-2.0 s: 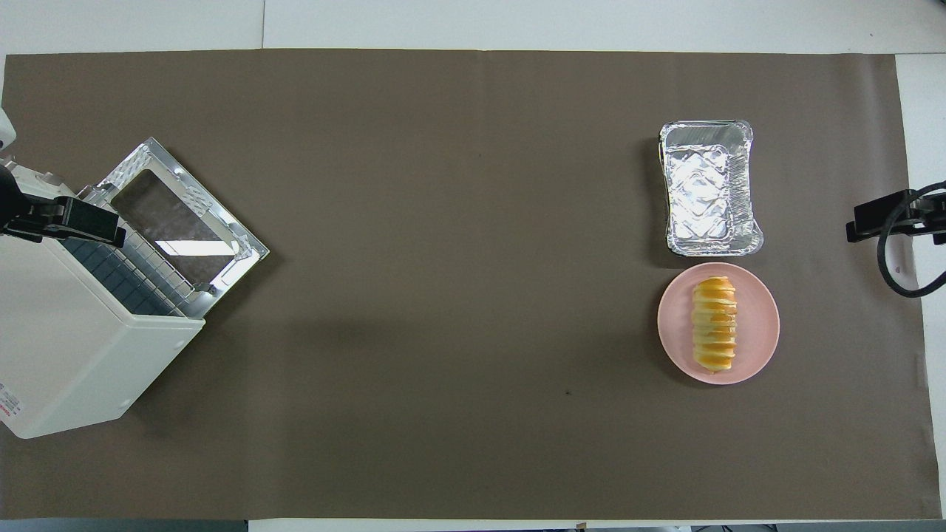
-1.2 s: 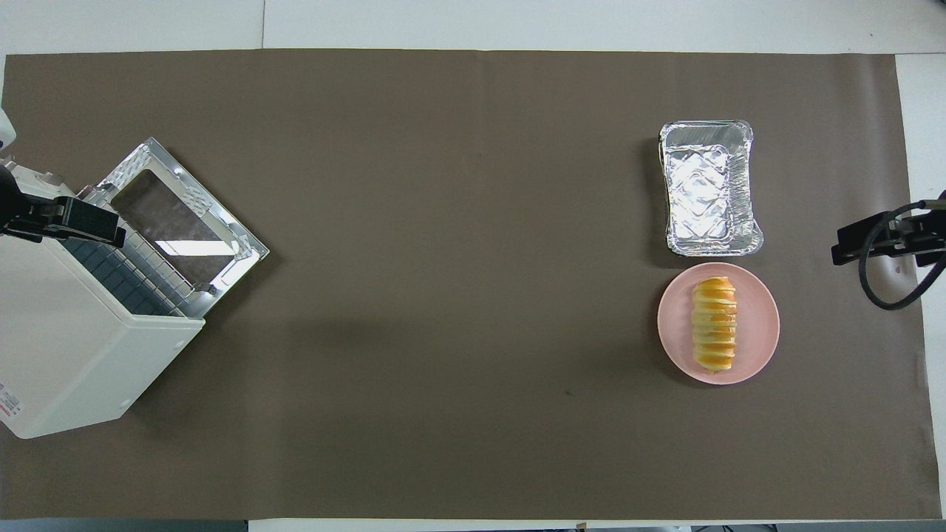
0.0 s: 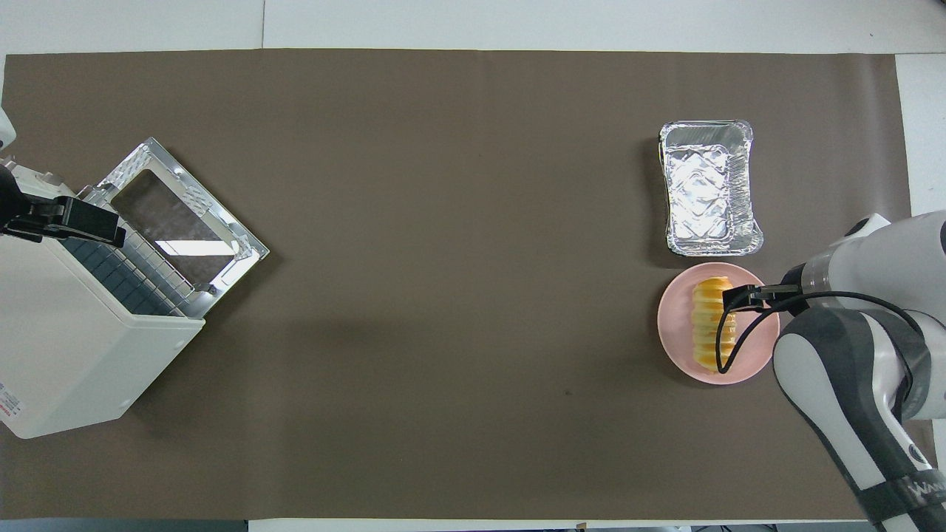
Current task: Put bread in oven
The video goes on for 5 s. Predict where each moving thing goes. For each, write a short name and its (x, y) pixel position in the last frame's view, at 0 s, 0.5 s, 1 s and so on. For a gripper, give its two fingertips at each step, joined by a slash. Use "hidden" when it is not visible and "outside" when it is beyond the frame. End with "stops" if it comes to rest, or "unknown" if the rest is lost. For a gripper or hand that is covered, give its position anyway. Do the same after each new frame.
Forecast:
yellow bread loaf: (714, 324) (714, 324) (714, 324) (714, 324) (714, 331) (729, 287) (739, 226) (732, 193) (718, 195) (718, 202) (720, 204)
robot's right gripper: (784, 313)/(726, 310) (775, 314)/(718, 308) (764, 327)/(709, 322) (747, 336)/(701, 332) (722, 342)/(709, 340) (731, 302)/(725, 302) (750, 226)/(744, 226) (732, 199)/(726, 199) (726, 203)/(716, 202) (750, 202)/(701, 201) (791, 199)/(740, 198)

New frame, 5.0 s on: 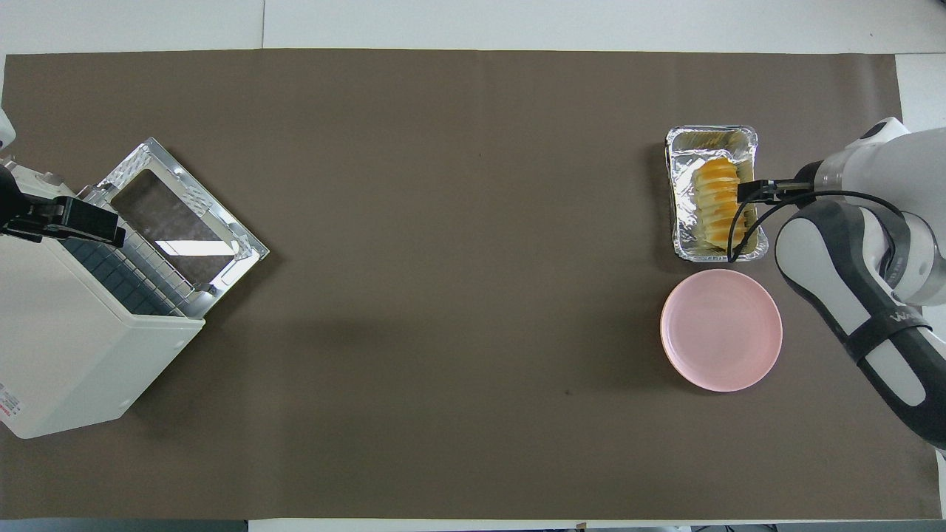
yellow bread loaf: (720, 204) (723, 204) (731, 205) (729, 197) (686, 167) (600, 146) (491, 168) (459, 180) (460, 193) stops
aluminium foil tray: (715, 194) (718, 195) (727, 198) (724, 189) (679, 158) (589, 136) (476, 157) (443, 170) (446, 184) stops
robot's right gripper: (792, 200)/(742, 199) (784, 214)/(750, 212) (769, 218)/(758, 217) (763, 214)/(762, 214) (730, 168)/(729, 168) (622, 159)/(621, 159) (502, 185)/(501, 185) (485, 191)/(484, 191) (492, 207)/(487, 207) (519, 203)/(474, 203) (619, 166)/(557, 160)

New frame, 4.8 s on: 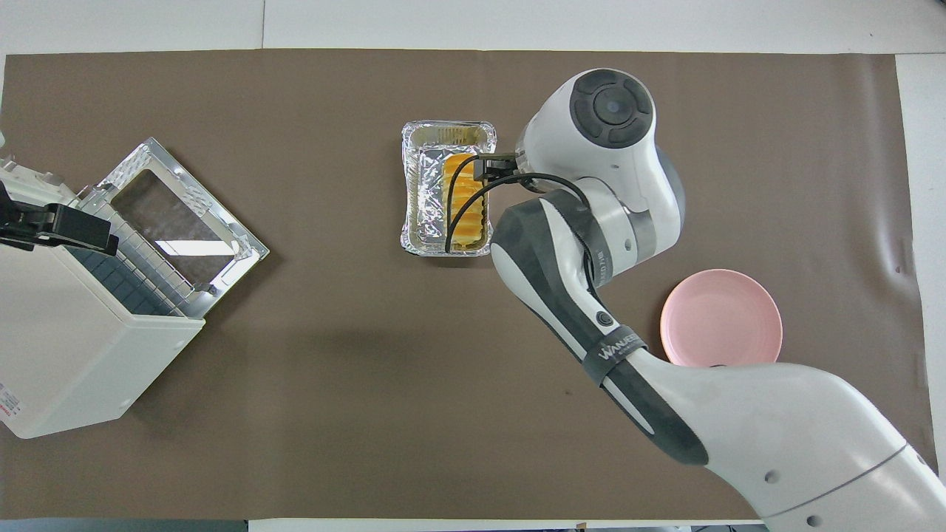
yellow bread loaf: (463, 198) (463, 198) (463, 198) hidden hidden (463, 198) (463, 198) (463, 198) (463, 192) hidden (313, 177)
aluminium foil tray: (448, 189) (448, 189) (448, 189) (448, 189) (448, 189) (448, 189) (448, 189) (448, 189) (450, 190) (424, 189) (347, 184)
robot's left gripper: (109, 245)/(30, 241) (162, 231)/(84, 229) (374, 159)/(308, 176) (492, 184)/(439, 203) (509, 195)/(460, 211) (516, 192)/(467, 210) (516, 191)/(472, 210) (510, 201)/(484, 213) (496, 194)/(474, 204) (481, 202)/(481, 202) (399, 172)/(398, 173)
robot's right gripper: (549, 182)/(493, 180) (703, 161)/(636, 156) (857, 210)/(777, 205) (895, 231)/(817, 222) (903, 219)/(825, 209) (907, 215)/(828, 214) (906, 219)/(828, 220) stops

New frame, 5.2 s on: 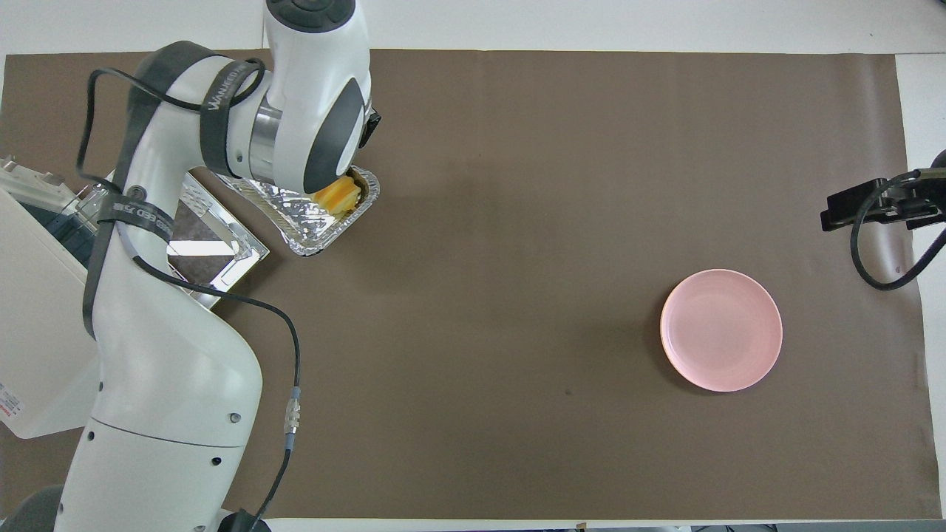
yellow bread loaf: (313, 177) (213, 186) (174, 201) (141, 215) (113, 232) (104, 247) (109, 254) stops
aluminium foil tray: (294, 180) (186, 193) (148, 207) (119, 219) (93, 236) (85, 248) (90, 252) stops
robot's left gripper: (350, 164)/(349, 165) (239, 168)/(238, 169) (202, 183)/(201, 184) (172, 197)/(171, 198) (142, 213)/(141, 214) (130, 229)/(129, 230) (133, 238)/(132, 239) (136, 243)/(135, 244) (147, 241)/(134, 249) (175, 220)/(120, 254) (187, 208)/(128, 239)

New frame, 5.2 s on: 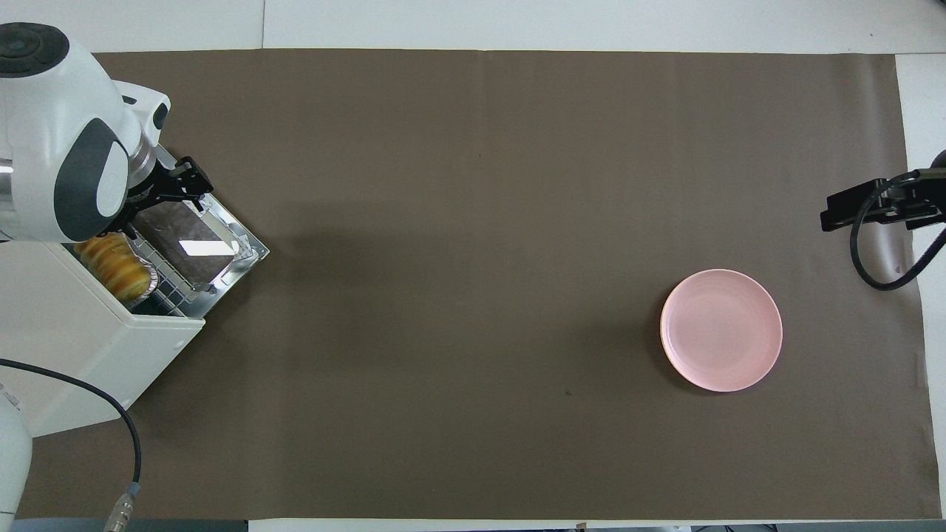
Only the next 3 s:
robot's left gripper: (194, 206)/(132, 232) (151, 212)/(77, 236) (115, 266)/(30, 281) (106, 265)/(21, 275) (113, 245)/(31, 253) stops

